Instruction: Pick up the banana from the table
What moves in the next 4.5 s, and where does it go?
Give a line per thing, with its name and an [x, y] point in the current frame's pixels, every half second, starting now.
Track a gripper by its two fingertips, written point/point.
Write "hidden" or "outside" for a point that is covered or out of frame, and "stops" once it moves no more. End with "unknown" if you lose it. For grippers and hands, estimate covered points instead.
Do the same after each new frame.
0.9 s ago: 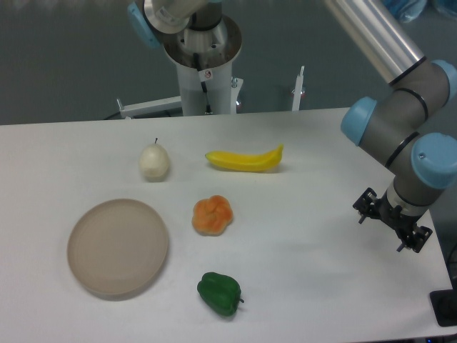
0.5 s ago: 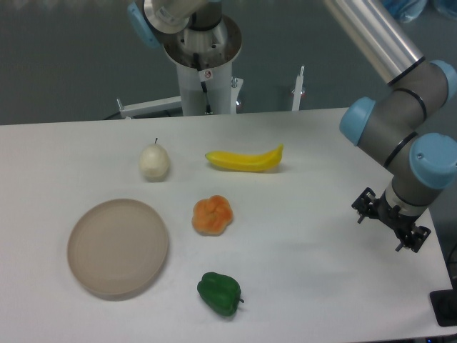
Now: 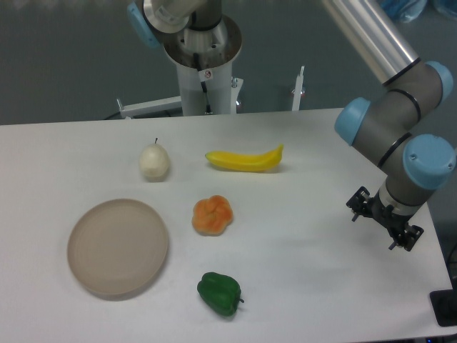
yellow banana: [246, 160] [246, 160] [246, 160] [246, 160] [246, 160] [246, 160] [258, 167] [279, 174] [309, 195] [328, 217]
gripper: [391, 245]/[357, 219] [388, 235]/[355, 210] [336, 196]/[306, 171] [277, 174]/[253, 147] [263, 173]/[246, 146] [268, 174]/[253, 146] [265, 170]/[261, 163] [300, 171]/[294, 164] [332, 182]/[325, 176] [351, 208]/[343, 202]

